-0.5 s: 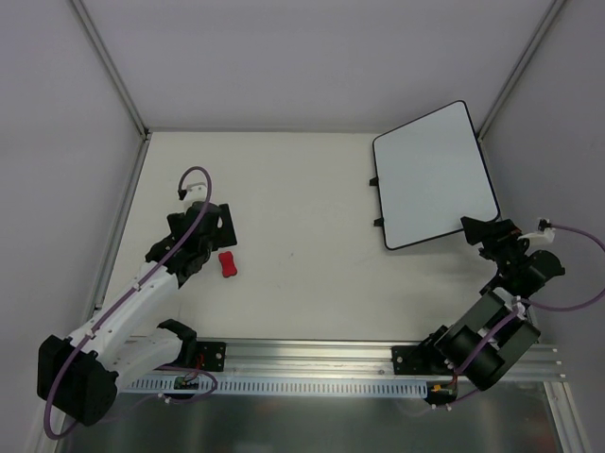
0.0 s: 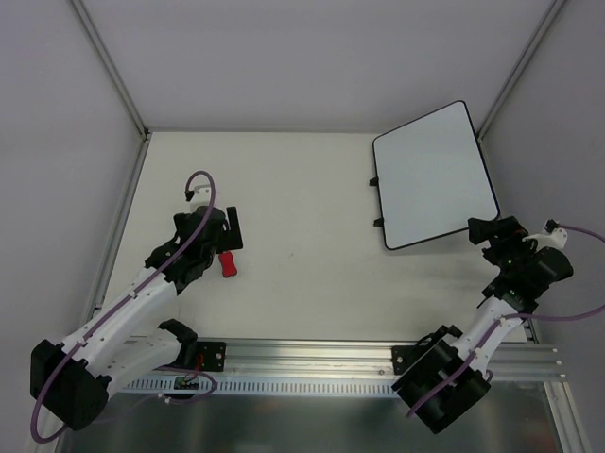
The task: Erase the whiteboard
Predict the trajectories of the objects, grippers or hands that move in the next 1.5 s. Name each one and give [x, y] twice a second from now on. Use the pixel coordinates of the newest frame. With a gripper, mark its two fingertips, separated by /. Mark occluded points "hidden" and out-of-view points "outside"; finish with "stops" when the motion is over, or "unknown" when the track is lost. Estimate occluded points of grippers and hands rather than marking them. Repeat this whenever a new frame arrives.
robot's left gripper: [201, 235]/[234, 231] [201, 233]/[235, 230] [165, 183]/[208, 177] [95, 161]/[148, 152]
robot's right gripper: [472, 218]/[491, 235] [507, 198]/[539, 221] [511, 153]/[558, 168] [509, 169]/[572, 171]

